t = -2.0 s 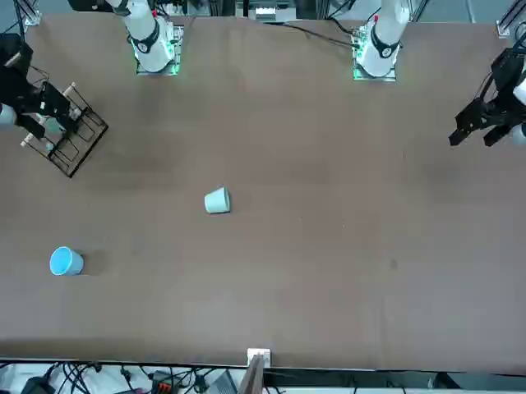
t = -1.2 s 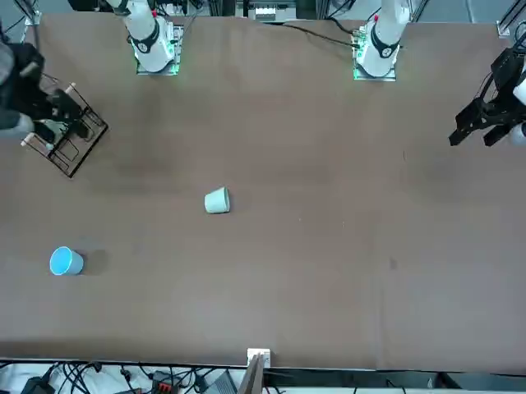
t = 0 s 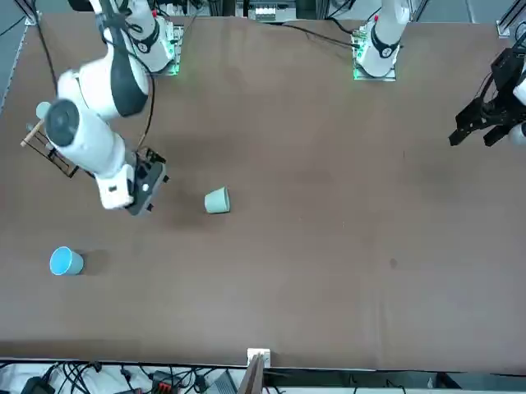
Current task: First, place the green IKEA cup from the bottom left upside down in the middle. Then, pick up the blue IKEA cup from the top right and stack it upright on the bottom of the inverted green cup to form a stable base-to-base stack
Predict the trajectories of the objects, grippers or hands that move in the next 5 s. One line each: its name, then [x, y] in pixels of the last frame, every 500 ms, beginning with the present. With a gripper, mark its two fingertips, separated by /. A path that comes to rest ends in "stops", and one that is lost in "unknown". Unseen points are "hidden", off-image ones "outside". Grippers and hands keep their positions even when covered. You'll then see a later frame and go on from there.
pale green cup: [217, 201] [217, 201] [217, 201] [217, 201] [217, 201] [217, 201] [217, 201] [217, 201] [213, 204] [186, 206] [153, 205]
left gripper: [153, 197]/[167, 178] [171, 213]/[179, 187] [188, 218]/[191, 189] [199, 218]/[199, 188] [207, 218]/[206, 188] [213, 218]/[211, 187] [216, 217]/[215, 187] [217, 214]/[215, 190] [212, 215]/[211, 194] [186, 217]/[184, 196] [146, 213]/[145, 192]

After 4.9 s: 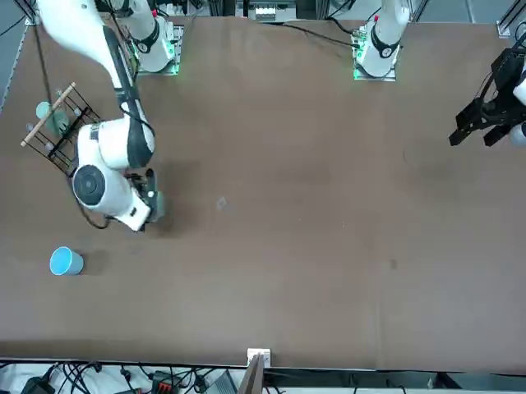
pale green cup: [153, 205] hidden hidden [124, 185] [123, 187] [123, 191] [126, 195] [127, 196] [127, 196] hidden hidden
left gripper: [153, 216]/[151, 195] [125, 206]/[126, 185] [118, 198]/[124, 177] [119, 197]/[128, 176] [120, 199]/[129, 178] [120, 202]/[130, 181] [121, 204]/[131, 184] [119, 207]/[131, 182] [110, 200]/[124, 172] [93, 203]/[107, 176] [74, 226]/[92, 200]

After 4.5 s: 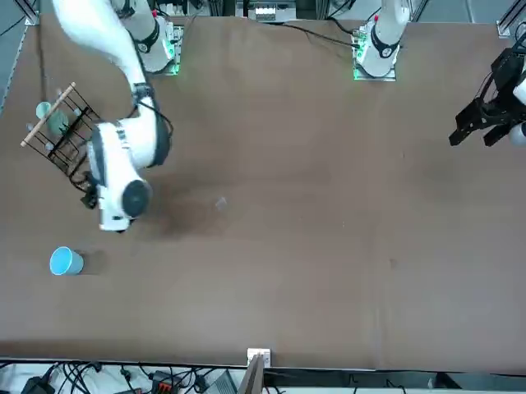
blue cup: [67, 261] [67, 261] [67, 261] [67, 261] [67, 261] [67, 261] [62, 254] [56, 244] [63, 220] [87, 194] [104, 184]
left gripper: [93, 203]/[107, 176] [74, 226]/[92, 200] [56, 249]/[78, 225] [53, 267]/[75, 243] [61, 272]/[81, 246] [63, 272]/[78, 251] [58, 265]/[73, 245] [52, 255]/[66, 235] [59, 230]/[73, 211] [83, 205]/[98, 186] [99, 195]/[114, 178]

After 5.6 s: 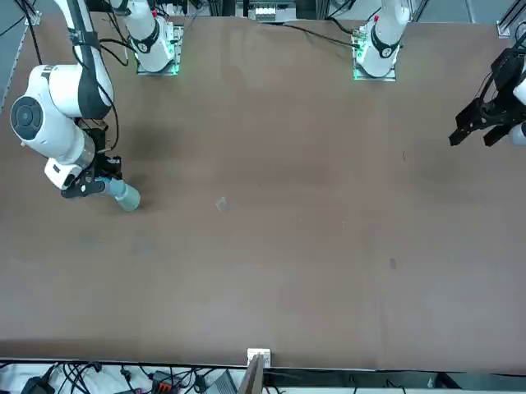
left gripper: [105, 192]/[120, 176] [105, 193]/[120, 176] [106, 193]/[121, 177] [106, 193]/[121, 177] [106, 193]/[121, 177] [106, 193]/[122, 177] [104, 195]/[125, 177] [102, 196]/[127, 177] [100, 196]/[127, 177] [91, 192]/[120, 176] [77, 183]/[107, 172]

